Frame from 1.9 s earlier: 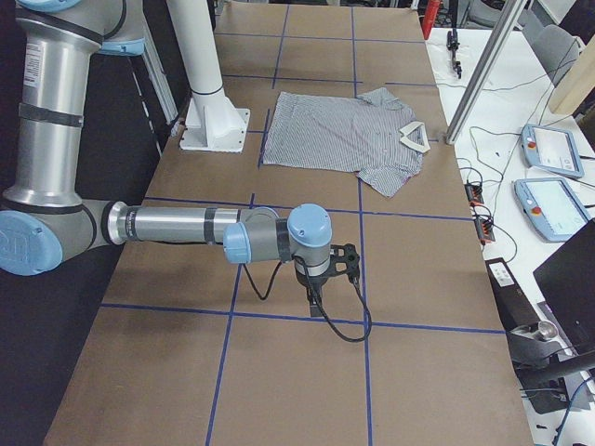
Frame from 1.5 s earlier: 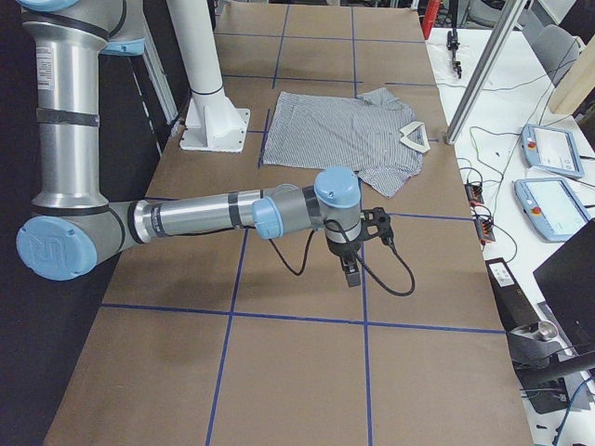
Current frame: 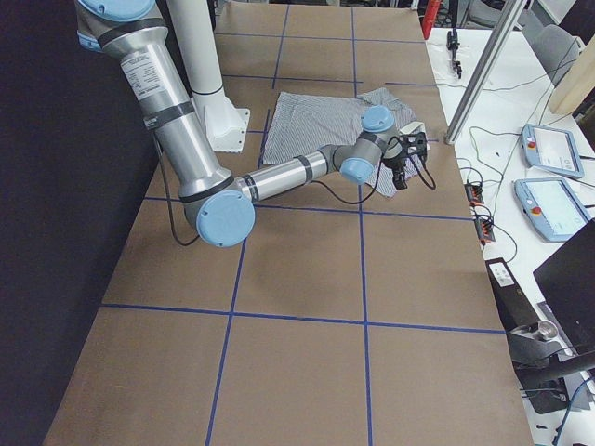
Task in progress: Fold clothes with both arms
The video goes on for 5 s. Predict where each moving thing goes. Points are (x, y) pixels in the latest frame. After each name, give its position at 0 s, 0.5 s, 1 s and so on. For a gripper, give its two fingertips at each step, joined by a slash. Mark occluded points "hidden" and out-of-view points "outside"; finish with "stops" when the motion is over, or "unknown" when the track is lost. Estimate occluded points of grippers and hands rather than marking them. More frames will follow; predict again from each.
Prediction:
robot's right gripper: (403, 168)/(404, 188) (395, 177)/(395, 191) (391, 188)/(391, 198) (392, 188)/(391, 198) (390, 189)/(390, 198) (390, 190)/(390, 199) (390, 193)/(390, 193) (392, 173)/(392, 173) (384, 140)/(384, 140) (382, 134)/(382, 134) (390, 126)/(390, 137)

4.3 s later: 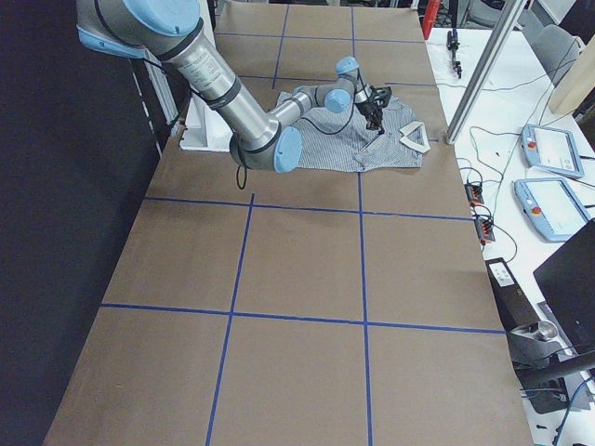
robot's left gripper: outside outside outside (377, 15)/(372, 22) (390, 51)/(390, 57) (388, 72)/(389, 79) (384, 83)/(384, 90) (384, 86)/(384, 92) (384, 86)/(384, 93) stops
robot's right gripper: (382, 134)/(382, 134) (384, 132)/(383, 136) (399, 125)/(401, 141) (404, 158)/(412, 178) (402, 175)/(411, 197) (402, 177)/(411, 199) (402, 179)/(411, 201) (402, 181)/(411, 203) stops

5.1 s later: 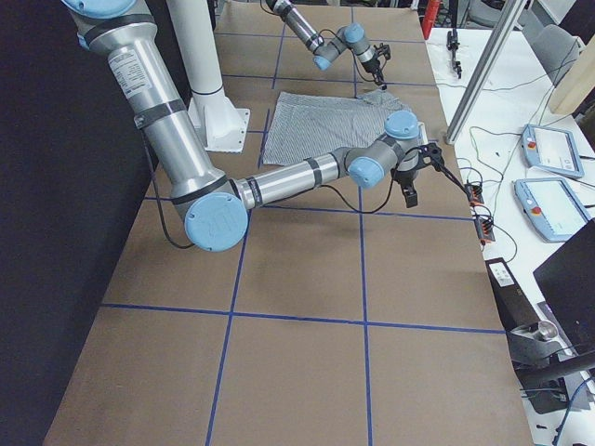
robot's left gripper: (385, 91)/(385, 91) (386, 90)/(386, 90) (388, 101)/(388, 101) (388, 114)/(388, 115) (383, 106)/(386, 112) (363, 79)/(364, 87) (330, 79)/(329, 86) (303, 86)/(303, 93) (289, 90)/(290, 96) (285, 92)/(285, 98) (285, 93)/(285, 98)
robot's right gripper: (401, 184)/(410, 206) (401, 184)/(410, 206) (401, 184)/(410, 206) (401, 184)/(410, 206) (401, 178)/(409, 200) (372, 155)/(376, 177) (313, 138)/(310, 157) (282, 131)/(276, 148) stops

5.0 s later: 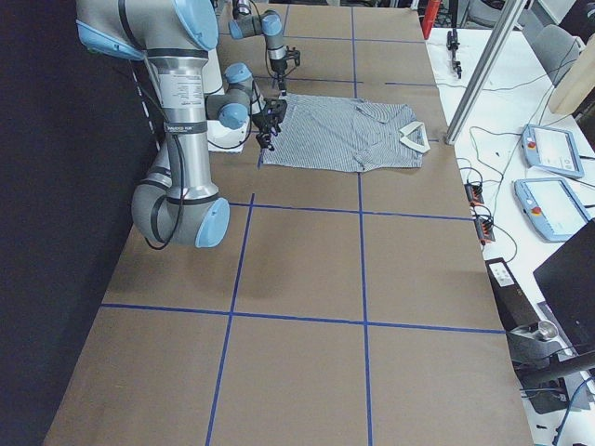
striped polo shirt: (341, 134) (341, 134) (341, 134) (341, 134) (341, 134) (341, 134) (337, 132) (329, 127) (320, 123) (321, 123) (334, 128)
robot's left gripper: (285, 93)/(285, 98) (285, 94)/(284, 98) (284, 96)/(284, 96) (284, 95)/(284, 95) (284, 95)/(284, 95) (284, 95)/(284, 95) (283, 95)/(283, 95) (276, 79)/(276, 79) (266, 46)/(266, 46) (289, 49)/(289, 49) (328, 54)/(328, 54)
robot's right gripper: (279, 133)/(273, 150) (279, 133)/(273, 150) (279, 134)/(273, 151) (273, 147)/(267, 160) (271, 154)/(265, 164) (270, 156)/(265, 164) (270, 161)/(270, 161) (268, 144)/(268, 144) (252, 116)/(251, 116) (278, 109)/(278, 109) (335, 119)/(335, 119)

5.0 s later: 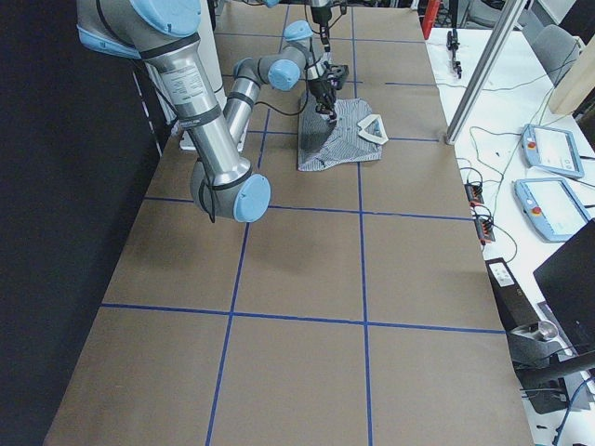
striped polo shirt: (334, 128) (341, 130) (346, 131) stops
robot's left gripper: (327, 54)/(327, 54) (358, 69)/(358, 69) (371, 80)/(371, 80) (367, 86)/(367, 87) (363, 83)/(362, 90) (353, 74)/(349, 84) (323, 80)/(322, 87) (314, 93)/(314, 95) (315, 97)/(316, 100) stops
robot's right gripper: (334, 119)/(334, 119) (370, 134)/(370, 134) (382, 151)/(382, 151) (381, 157)/(380, 158) (382, 151)/(379, 163) (382, 159)/(383, 176) (383, 163)/(385, 181) stops

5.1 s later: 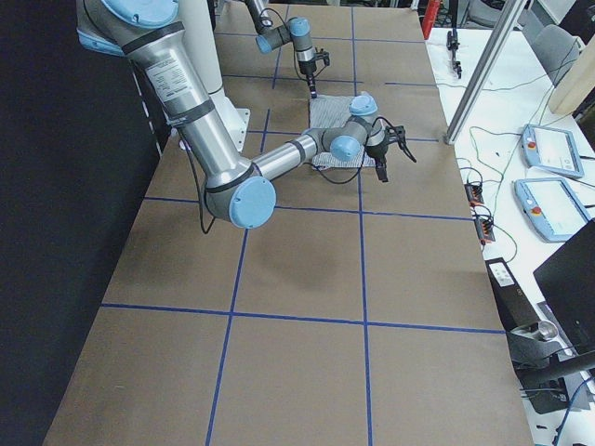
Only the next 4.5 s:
striped polo shirt: (345, 132) (345, 130) (349, 125) (360, 112) (369, 105) (375, 104) (379, 104) stops
robot's left gripper: (314, 99)/(314, 101) (315, 97)/(315, 97) (333, 87)/(333, 88) (369, 76)/(369, 76) (401, 73)/(401, 74) (405, 64)/(404, 71) (406, 56)/(403, 69) stops
robot's right gripper: (384, 164)/(385, 181) (384, 164)/(385, 182) (384, 164)/(385, 182) (384, 165)/(385, 183) (384, 166)/(385, 184) (385, 154)/(384, 172) (386, 122)/(381, 135) (378, 113)/(373, 122) (377, 120)/(372, 129) (376, 125)/(372, 134)

